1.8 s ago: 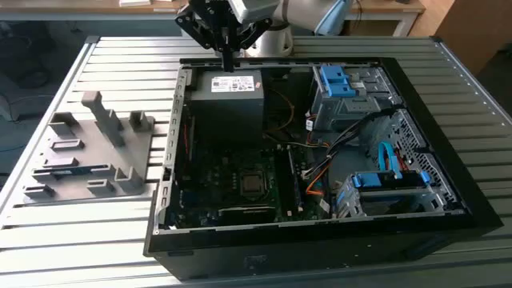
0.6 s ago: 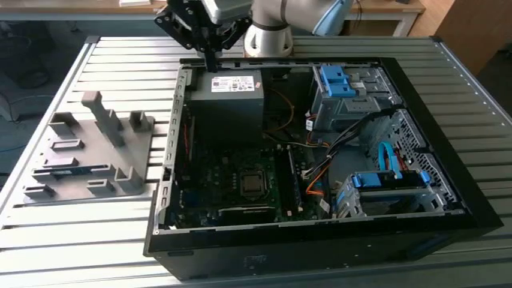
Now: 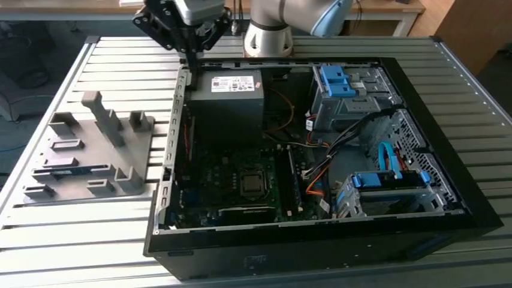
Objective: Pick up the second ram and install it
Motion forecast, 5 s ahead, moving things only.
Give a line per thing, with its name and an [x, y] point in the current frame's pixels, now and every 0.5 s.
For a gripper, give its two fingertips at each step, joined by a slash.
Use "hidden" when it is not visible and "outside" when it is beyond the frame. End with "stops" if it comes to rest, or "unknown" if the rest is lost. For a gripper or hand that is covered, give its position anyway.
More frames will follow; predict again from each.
gripper: [196, 69]/[196, 69] [181, 70]/[181, 70] [168, 71]/[168, 71] [157, 73]/[157, 73] [143, 74]/[143, 74] [129, 76]/[129, 76] [115, 77]/[115, 77] [104, 78]/[103, 78] [93, 80]/[93, 80] [80, 82]/[80, 82] [72, 87]/[71, 87]

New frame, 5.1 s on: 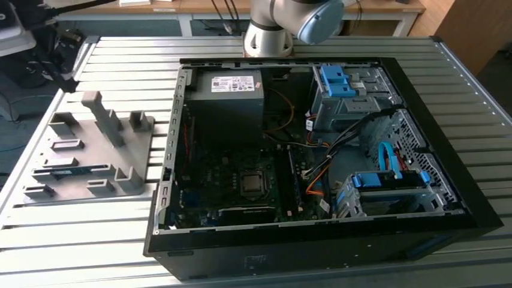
gripper: [70, 88]/[70, 88] [65, 95]/[65, 95] [58, 100]/[58, 100] [55, 103]/[55, 103] [55, 107]/[55, 107] [52, 113]/[52, 113] [50, 120]/[50, 120] [50, 127]/[50, 127] [52, 133]/[52, 133] [54, 138]/[54, 138] [56, 143]/[56, 143]

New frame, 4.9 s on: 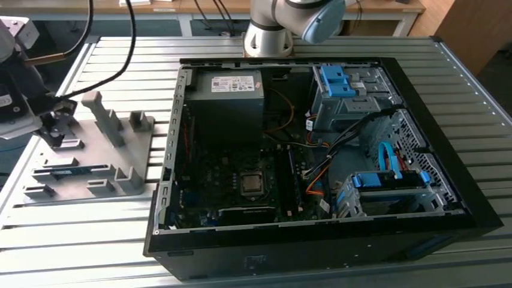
gripper: [56, 142]/[55, 142] [58, 147]/[58, 147] [60, 151]/[60, 151] [62, 155]/[62, 155] [64, 159]/[64, 159] stops

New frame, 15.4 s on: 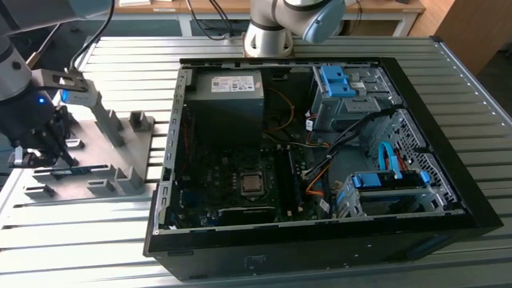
gripper: [65, 165]/[65, 165] [67, 159]/[67, 159] [67, 160]/[67, 160] [67, 160]/[67, 161] [67, 159]/[66, 162] [68, 155]/[64, 167] [69, 153]/[64, 168] [68, 154]/[62, 169] [68, 155]/[62, 170] stops

